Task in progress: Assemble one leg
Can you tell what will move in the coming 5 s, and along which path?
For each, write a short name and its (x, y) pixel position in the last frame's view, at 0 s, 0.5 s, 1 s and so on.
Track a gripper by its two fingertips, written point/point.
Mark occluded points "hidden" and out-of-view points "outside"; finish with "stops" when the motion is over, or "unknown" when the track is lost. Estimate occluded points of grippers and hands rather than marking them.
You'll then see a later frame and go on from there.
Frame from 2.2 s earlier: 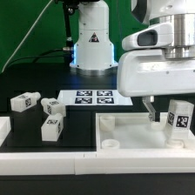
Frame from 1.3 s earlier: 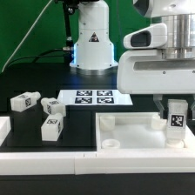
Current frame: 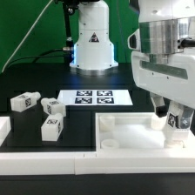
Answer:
gripper: (163, 117)/(180, 124) (165, 113)/outside (159, 117)/outside (168, 116)/(188, 117) (166, 117)/(182, 120) (164, 116)/(171, 121) (160, 113)/(177, 122) (162, 114)/outside (159, 116)/outside (169, 116)/(189, 117) (170, 115)/(184, 119)

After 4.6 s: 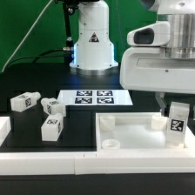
gripper: (170, 116)/(187, 117) (171, 115)/(183, 120) (172, 115)/(178, 121) (163, 113)/outside (155, 118)/(193, 119) (162, 119)/(188, 120) (168, 118)/(184, 122) (176, 119)/(183, 124) (173, 117)/(187, 127) (163, 118)/outside (157, 122)/outside

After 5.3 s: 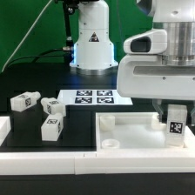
gripper: (164, 122)/(188, 123) (168, 121)/(183, 125) (171, 120)/(176, 126) (165, 117)/(186, 129) (161, 119)/outside (162, 123)/outside (171, 123)/(187, 127) (175, 123)/(182, 129) (176, 123)/(181, 131) (163, 120)/(193, 129) (161, 122)/outside

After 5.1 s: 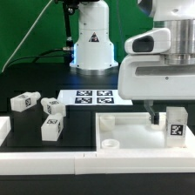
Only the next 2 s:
gripper: (159, 124)/outside (166, 124)/(186, 125) (164, 122)/(179, 126) (167, 119)/(173, 126) (169, 119)/(170, 125)

